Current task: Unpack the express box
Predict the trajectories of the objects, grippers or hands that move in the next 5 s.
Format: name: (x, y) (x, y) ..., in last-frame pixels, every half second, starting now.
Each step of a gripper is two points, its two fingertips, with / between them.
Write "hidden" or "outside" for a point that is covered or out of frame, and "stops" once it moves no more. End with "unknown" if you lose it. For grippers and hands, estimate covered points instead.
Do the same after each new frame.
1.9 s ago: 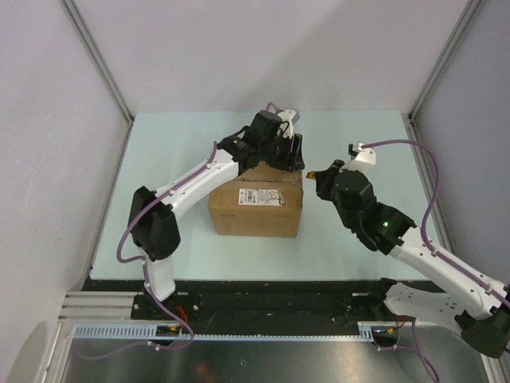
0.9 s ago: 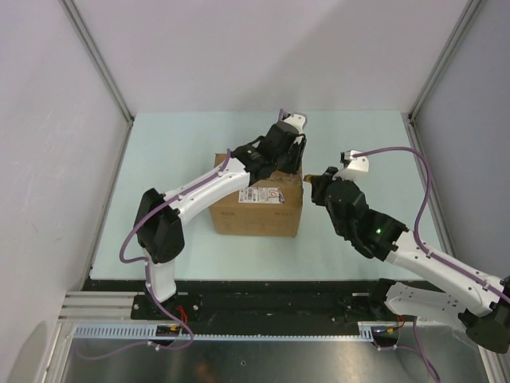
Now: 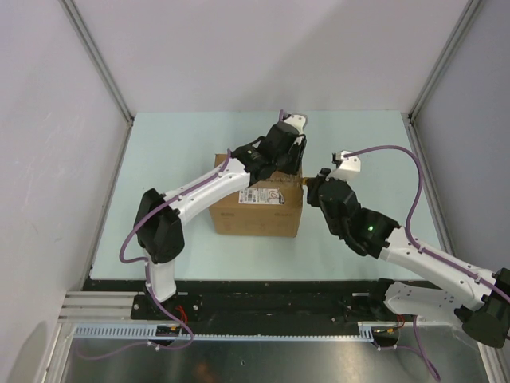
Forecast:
yellow utility knife: (316, 182) (317, 191) (325, 195) (326, 189) (318, 182) (316, 182) (318, 185) (320, 188) (322, 191) (321, 186) (320, 181)
robot's left gripper: (290, 161)/(299, 164) (290, 162)/(300, 165) (290, 161)/(303, 165) (288, 149)/(305, 156) (284, 158)/(300, 165) (288, 164)/(303, 170) (288, 162)/(302, 167) stops
robot's right gripper: (310, 181)/(312, 181) (310, 191)/(312, 191) (324, 195)/(326, 196) (320, 187)/(322, 188) (310, 179)/(312, 180) (310, 181)/(312, 181) (311, 184)/(313, 185) (312, 186)/(314, 186) (315, 192)/(317, 193) (316, 187)/(318, 187) (313, 179)/(315, 180)

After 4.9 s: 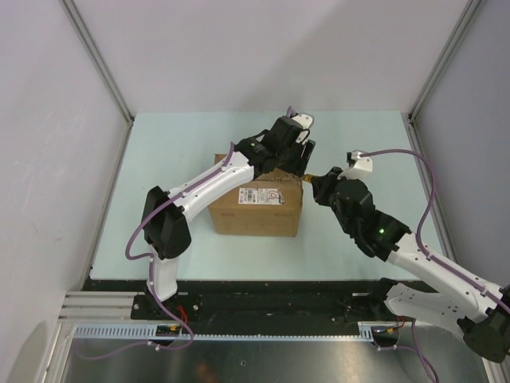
yellow utility knife: (320, 181) (320, 183) (320, 185) (322, 188) (326, 189) (322, 183) (319, 181) (319, 184) (321, 189) (328, 188) (327, 179)
robot's left gripper: (287, 160)/(304, 167) (287, 160)/(302, 166) (288, 161)/(300, 166) (287, 161)/(300, 166) (288, 160)/(303, 167) (288, 161)/(303, 167) (288, 161)/(303, 167) (288, 161)/(302, 167) (288, 161)/(302, 167) (287, 160)/(308, 169) (268, 148)/(282, 154)
robot's right gripper: (314, 179)/(316, 179) (312, 181)/(314, 181) (314, 184)/(316, 185) (313, 188)/(314, 189) (321, 188)/(322, 188) (316, 181)/(318, 182) (313, 180)/(315, 181) (312, 183)/(314, 183) (315, 190)/(317, 191) (324, 190)/(326, 190) (330, 171)/(331, 172)

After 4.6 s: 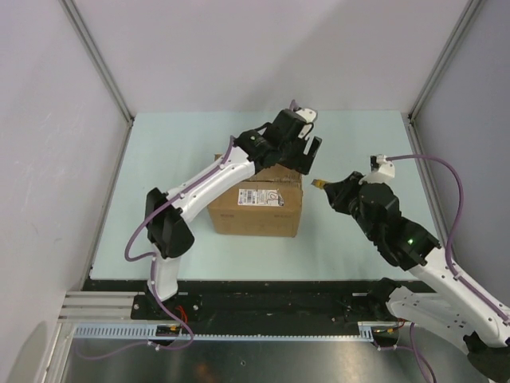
cardboard box: (256, 195) (256, 195) (255, 195) (255, 193) (258, 189) (271, 182) (269, 183) (268, 183) (267, 183) (260, 182) (249, 190)
yellow utility knife: (331, 187) (325, 177) (320, 167) (316, 166) (308, 191) (301, 207) (322, 191) (324, 169) (325, 148) (318, 159) (300, 190)
robot's left gripper: (286, 155)/(309, 165) (254, 181)/(262, 185) (233, 231)/(239, 234) (221, 209)/(230, 208) (211, 184)/(224, 182) (229, 154)/(246, 155) (199, 148)/(223, 145) (200, 183)/(207, 181) (223, 209)/(228, 208) (211, 196)/(217, 193) (196, 193)/(203, 190)
robot's right gripper: (328, 185)/(329, 186) (331, 162)/(333, 163) (301, 154)/(302, 154) (300, 167)/(302, 167) (296, 195)/(297, 195) (290, 215)/(292, 214) (324, 190)/(326, 190) (338, 162)/(340, 162) (314, 148)/(316, 148) (310, 161)/(312, 161) (298, 194)/(300, 193)

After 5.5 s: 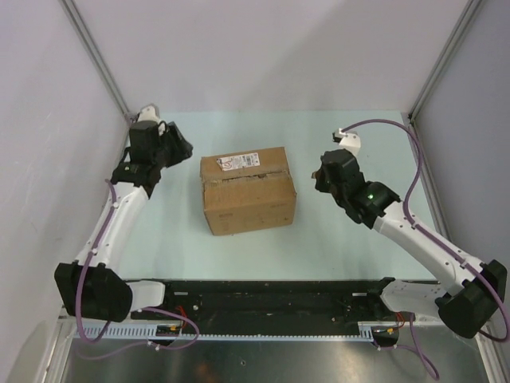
yellow utility knife: (324, 174) (325, 173) (320, 169) (313, 167) (311, 165) (311, 164) (311, 163) (310, 163) (309, 166) (310, 169) (311, 173)
robot's left gripper: (178, 152)/(192, 146) (254, 144)/(272, 148) (275, 142)/(292, 149) (277, 147)/(285, 151) (277, 147)/(284, 150) (277, 148)/(284, 150) (277, 148)/(284, 150) (277, 149)/(284, 150) (278, 149)/(282, 150) stops
robot's right gripper: (319, 174)/(321, 174) (322, 167)/(324, 167) (314, 168)/(315, 168) (309, 166)/(310, 166) (307, 164)/(308, 164) (308, 163)/(309, 163) (308, 161)/(309, 162) (305, 162)/(307, 162) (304, 165)/(305, 166) (304, 170)/(306, 170) (306, 175)/(307, 176)

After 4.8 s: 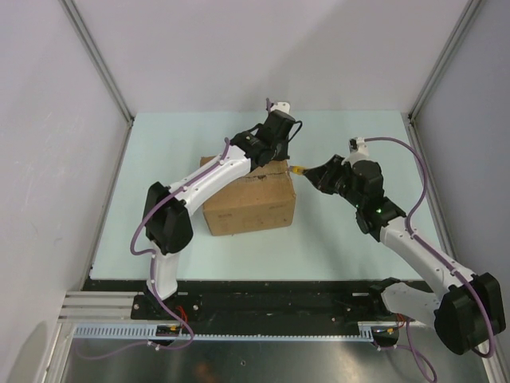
yellow utility knife: (311, 172) (312, 177) (314, 182) (317, 189) (319, 185) (316, 174) (311, 171) (310, 174) (315, 181) (327, 186) (339, 191)
robot's left gripper: (279, 152)/(280, 152) (279, 152)/(280, 152) (279, 152)/(280, 152) (279, 152)/(280, 152) (277, 153)/(287, 154) (275, 156)/(286, 158) (268, 150)/(287, 155) (270, 152)/(288, 158) (270, 151)/(288, 157) (269, 145)/(289, 150) (213, 137)/(236, 137)
robot's right gripper: (305, 173)/(307, 173) (306, 179)/(307, 179) (306, 183)/(307, 183) (309, 190)/(310, 190) (319, 183)/(320, 184) (311, 171)/(312, 171) (304, 171)/(305, 172) (302, 173)/(303, 173) (307, 185)/(308, 186) (316, 194)/(318, 194) (327, 189)/(328, 190)

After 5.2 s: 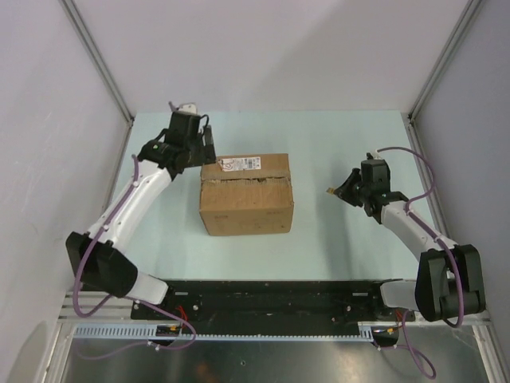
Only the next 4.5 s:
cardboard box: (246, 194) (246, 194) (246, 194) (246, 194) (246, 194) (246, 194) (246, 194) (246, 194) (241, 190) (233, 185)
yellow utility knife: (344, 193) (346, 204) (349, 215) (350, 221) (351, 220) (353, 219) stops
robot's left gripper: (188, 159)/(211, 156) (177, 165)/(199, 160) (174, 181)/(188, 177) (184, 189)/(194, 187) (194, 184)/(204, 184) (209, 191)/(217, 193) (226, 212)/(231, 216) (225, 239)/(228, 239) (221, 221)/(224, 220) (206, 210)/(212, 207)
robot's right gripper: (336, 192)/(338, 193) (345, 187)/(366, 197) (344, 187)/(348, 189) (343, 201)/(343, 201) (342, 201)/(342, 201) (339, 203)/(339, 203) (336, 204)/(336, 204) (321, 185)/(322, 186) (289, 152)/(291, 153) (274, 170)/(275, 170)

